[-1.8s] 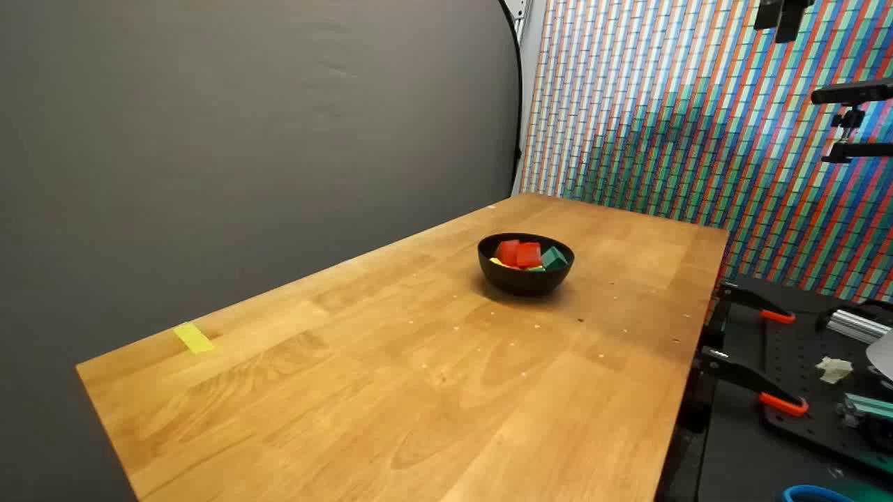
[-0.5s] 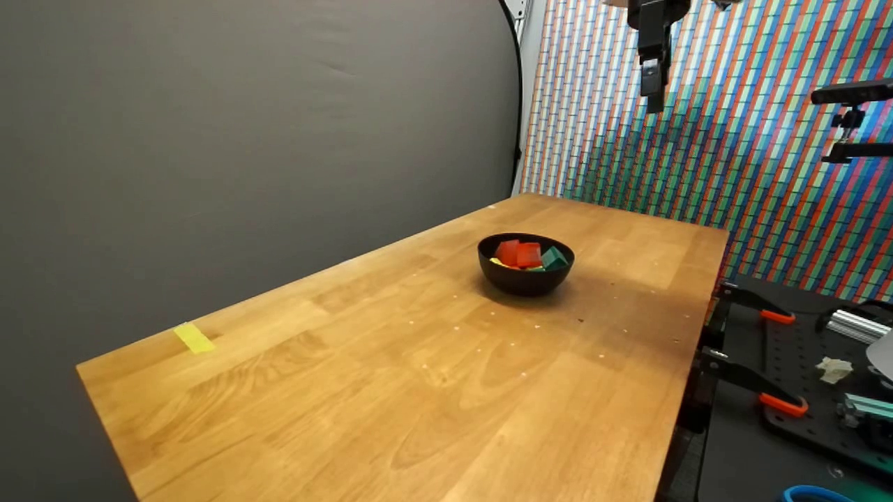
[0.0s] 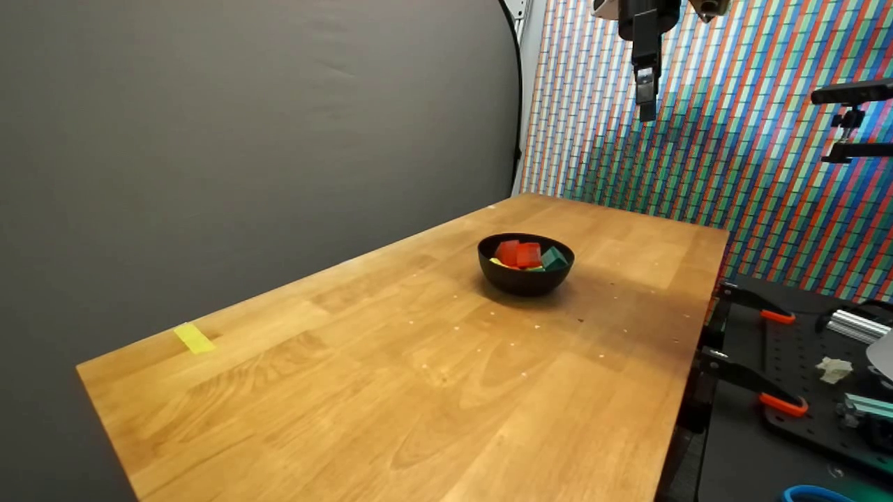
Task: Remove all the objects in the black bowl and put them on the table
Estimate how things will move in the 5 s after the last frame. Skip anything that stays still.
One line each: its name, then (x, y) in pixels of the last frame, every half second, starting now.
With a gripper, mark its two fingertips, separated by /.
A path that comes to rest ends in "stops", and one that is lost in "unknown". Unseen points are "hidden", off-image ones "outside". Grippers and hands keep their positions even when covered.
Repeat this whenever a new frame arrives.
gripper: (648, 121)/(646, 106) (611, 158)/(594, 153) (590, 181)/(570, 187) (560, 184)/(540, 194) (547, 201)/(526, 214) (550, 218)/(530, 231) (542, 242)/(525, 253) (534, 255)/(529, 258) (543, 233)/(538, 235) (543, 223)/(526, 231) (534, 238)/(512, 248)

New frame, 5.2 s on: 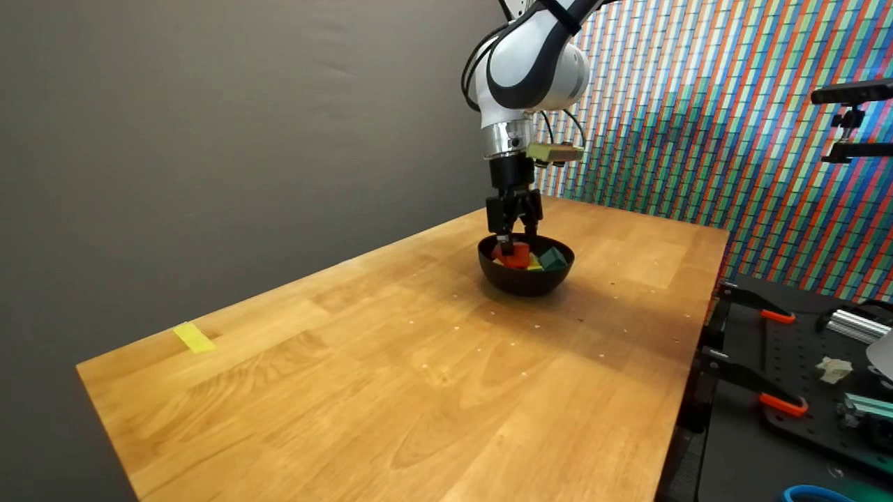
red cube: (518, 255) (519, 254) (520, 250) (501, 229) (483, 209) (431, 244) (409, 279) (409, 288) stops
gripper: (532, 246)/(510, 256) (533, 256)/(516, 261) (529, 254)/(518, 257) (539, 220)/(529, 223) (495, 204)/(487, 210) (437, 244)/(427, 254) (414, 279)/(403, 290) (419, 251)/(397, 276) (475, 176)/(446, 192) (493, 202)/(462, 218) (507, 223)/(471, 235)

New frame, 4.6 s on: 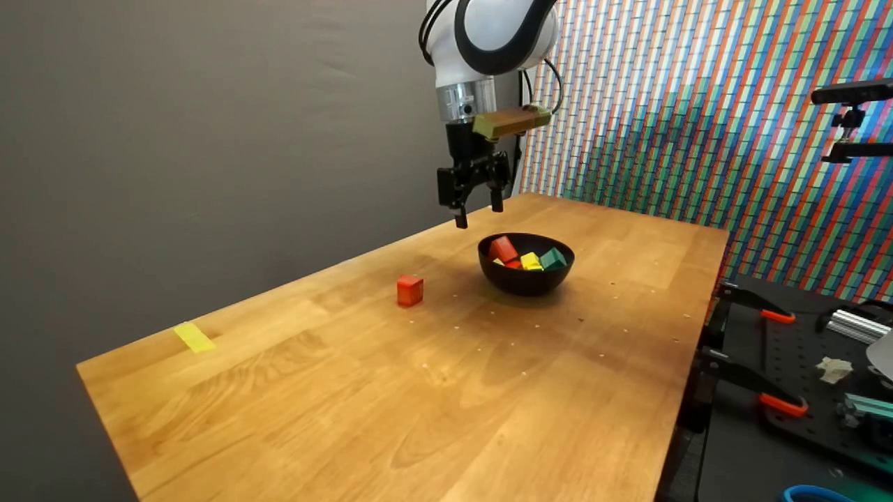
dull red block: (502, 250) (502, 250) (502, 250) (502, 250) (503, 246) (506, 236) (509, 226) (544, 224) (579, 223) (573, 255) (573, 255)
gripper: (496, 211)/(464, 227) (511, 220)/(474, 231) (527, 230)/(496, 243) (527, 232)/(507, 248) (522, 243)/(496, 256) (515, 254)/(499, 260) (514, 232)/(499, 237) (580, 191)/(564, 195) (584, 227)/(569, 232) (580, 254)/(560, 258) (585, 215)/(557, 226)

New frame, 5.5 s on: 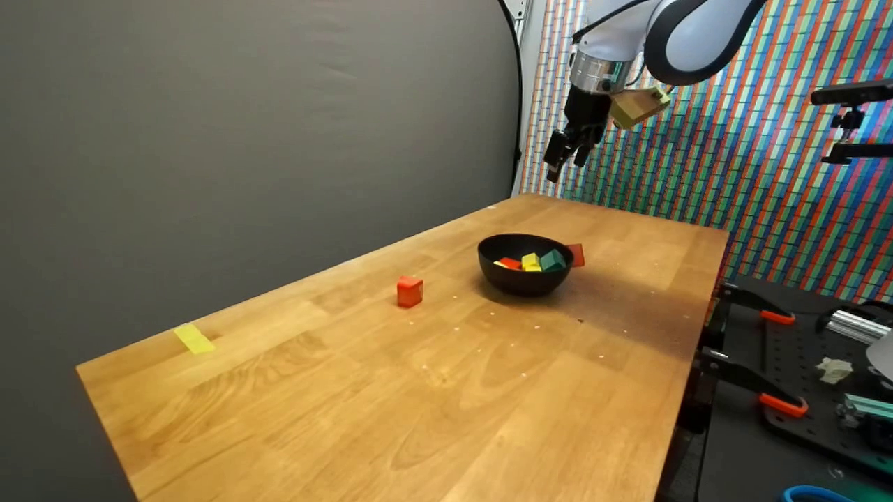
gripper: (576, 165)/(552, 180) (568, 170)/(544, 186) (547, 215)/(536, 236) (538, 244)/(533, 263) (525, 250)/(518, 264) (536, 252)/(531, 267) (539, 262)/(536, 273) (535, 263)/(534, 266) (536, 250)/(531, 259) (544, 249)/(534, 267) (560, 251)/(545, 267)

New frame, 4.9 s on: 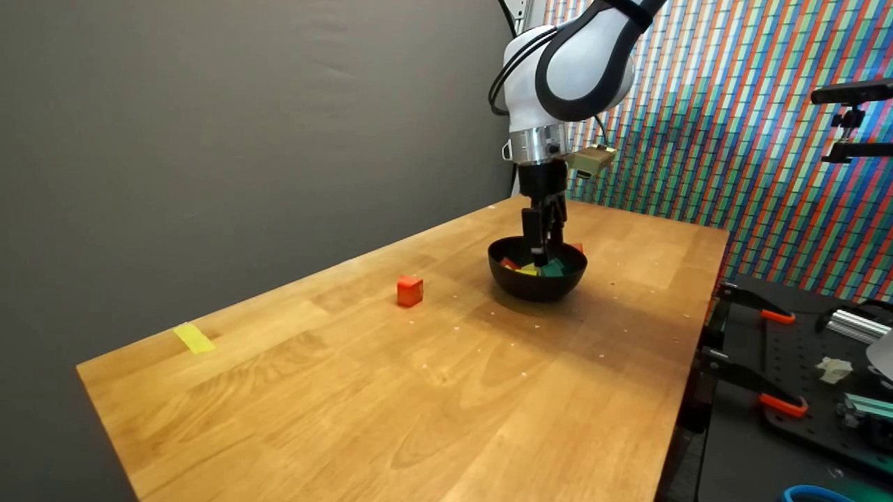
green cube: (553, 269) (554, 271) (554, 271) (552, 271) (550, 271) (543, 259) (527, 224) (508, 243) (499, 301) (493, 331) (490, 333)
gripper: (557, 249)/(543, 266) (562, 251)/(542, 265) (554, 248)/(532, 256) (568, 258)/(544, 265) (572, 274)/(543, 283) (564, 288)/(546, 293) (545, 246)/(528, 251) (510, 222)/(496, 233) (498, 302)/(490, 321) (505, 303)/(493, 333) (524, 223)/(507, 255)

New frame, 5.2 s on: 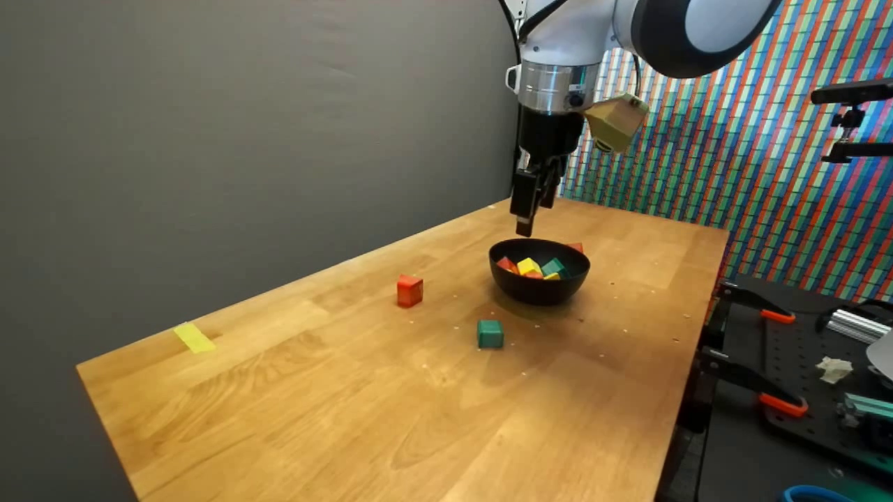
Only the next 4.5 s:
yellow block: (529, 268) (529, 268) (526, 266) (523, 265) (508, 262) (503, 264) (509, 269) stops
small red block: (507, 265) (507, 265) (507, 265) (504, 261) (501, 256) (500, 254) (511, 261) (523, 266) stops
gripper: (543, 207)/(523, 234) (550, 219)/(534, 242) (543, 249)/(547, 275) (524, 257)/(537, 283) (513, 273)/(522, 290) (515, 271)/(518, 276) (518, 254)/(526, 271) (522, 253)/(532, 276) (529, 259)/(539, 281) (532, 262)/(541, 282)

